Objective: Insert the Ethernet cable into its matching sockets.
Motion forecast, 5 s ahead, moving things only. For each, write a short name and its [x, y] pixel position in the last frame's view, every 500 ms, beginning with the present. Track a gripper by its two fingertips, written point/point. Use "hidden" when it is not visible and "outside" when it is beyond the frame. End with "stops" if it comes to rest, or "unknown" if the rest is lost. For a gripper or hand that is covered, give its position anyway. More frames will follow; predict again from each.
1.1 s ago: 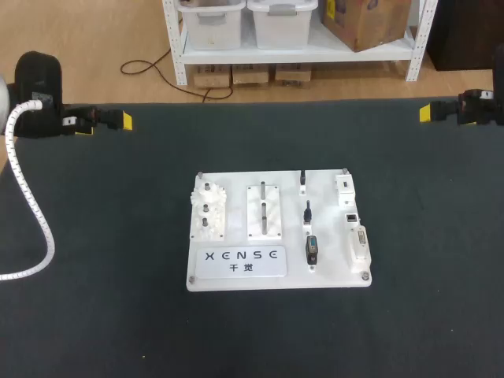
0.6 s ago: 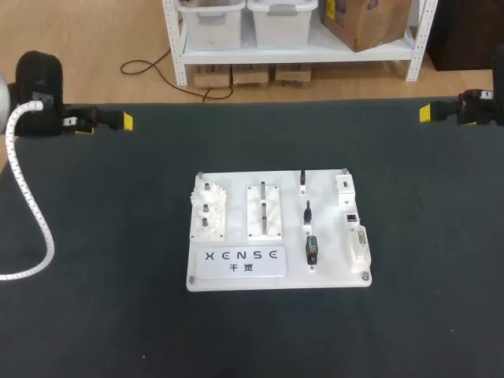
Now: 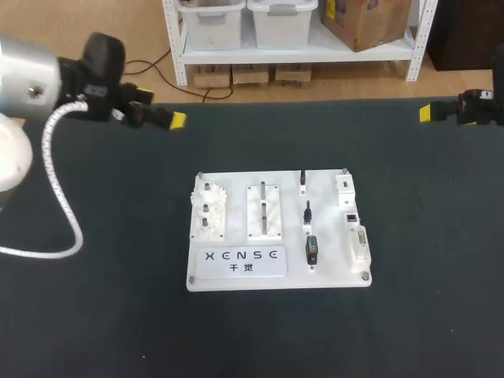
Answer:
robot's left gripper: [152, 99]/[179, 119] [212, 117]/[221, 155] [234, 143]/[231, 185] [236, 168]/[236, 210] [238, 180]/[238, 221] stops
robot's right gripper: [423, 117]/[458, 120] [423, 117]/[458, 120] [423, 117]/[458, 120] [423, 117]/[458, 120] [423, 117]/[458, 120] [410, 122]/[445, 121] [337, 156]/[376, 154] [302, 197]/[347, 190] [291, 213]/[337, 205] [285, 214]/[330, 209] [299, 212]/[313, 211]

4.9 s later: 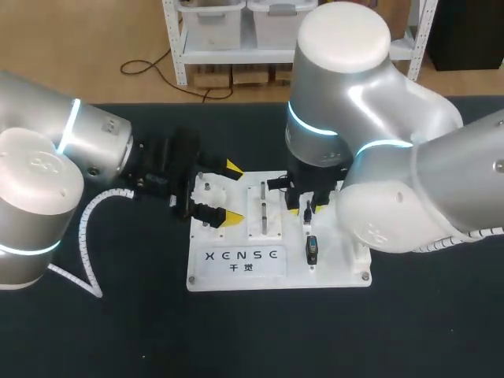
black Ethernet plug: [307, 214] [307, 214] [307, 211] [317, 202] [339, 197] [352, 200] [353, 203] [354, 206] [354, 207] stops
robot's right gripper: [297, 212]/[315, 210] [299, 214]/[316, 211] [305, 213]/[311, 212] [308, 202]/[314, 201] [339, 196]/[346, 196] [350, 203]/[356, 202] [350, 207]/[357, 206] [351, 207]/[357, 206] [349, 206]/[356, 205] [350, 209]/[356, 208] [350, 212]/[357, 211]

